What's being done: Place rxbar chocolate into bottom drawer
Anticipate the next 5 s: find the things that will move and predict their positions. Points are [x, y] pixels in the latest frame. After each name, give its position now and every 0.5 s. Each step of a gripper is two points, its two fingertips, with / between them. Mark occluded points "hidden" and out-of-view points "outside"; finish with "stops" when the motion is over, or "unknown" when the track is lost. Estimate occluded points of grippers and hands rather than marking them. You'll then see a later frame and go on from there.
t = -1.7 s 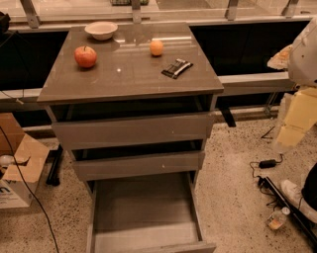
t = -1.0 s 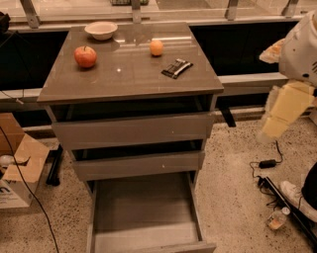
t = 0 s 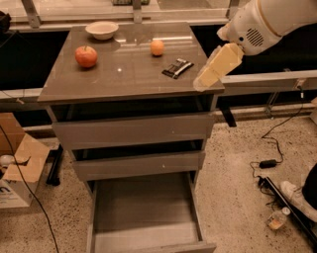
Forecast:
robot gripper with yellow fingers: [199, 88]/[196, 83] [199, 88]/[197, 83] [183, 86]/[181, 81] [161, 80]/[159, 76] [155, 77]/[152, 73] [155, 79]/[152, 75] [159, 80]/[158, 75] [163, 80]/[164, 74] [163, 80]/[165, 73] [162, 78]/[162, 74] [159, 74]/[158, 71]

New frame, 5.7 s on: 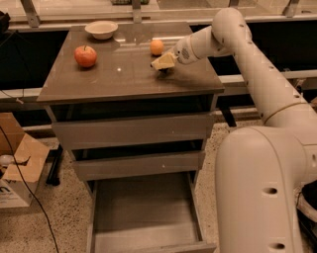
black rxbar chocolate bar: [164, 62] [160, 62] [161, 74] [165, 101] [162, 155] [158, 163] [156, 174] [159, 189] [158, 197] [153, 201] [151, 211]
robot gripper with yellow fingers: [154, 67]/[153, 64] [150, 66]/[148, 63] [151, 80]/[148, 76] [154, 108]/[151, 103] [151, 160]/[149, 156] [147, 167]/[145, 163] [146, 179]/[144, 175] [150, 193]/[149, 190] [149, 200]/[148, 197] [145, 204]/[144, 201] [142, 214]/[142, 211]

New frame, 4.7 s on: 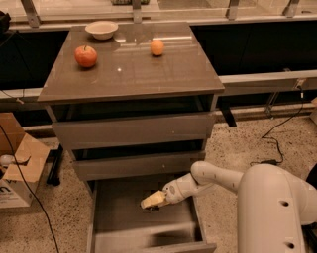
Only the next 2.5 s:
black rxbar chocolate bar: [151, 203] [151, 215] [151, 226] [153, 229] [154, 230] [147, 238]
robot gripper with yellow fingers: [143, 206]/[142, 203] [142, 218]/[142, 215] [143, 228]/[142, 225] [146, 231]/[145, 228] [146, 231]/[145, 228] [142, 227]/[144, 233]

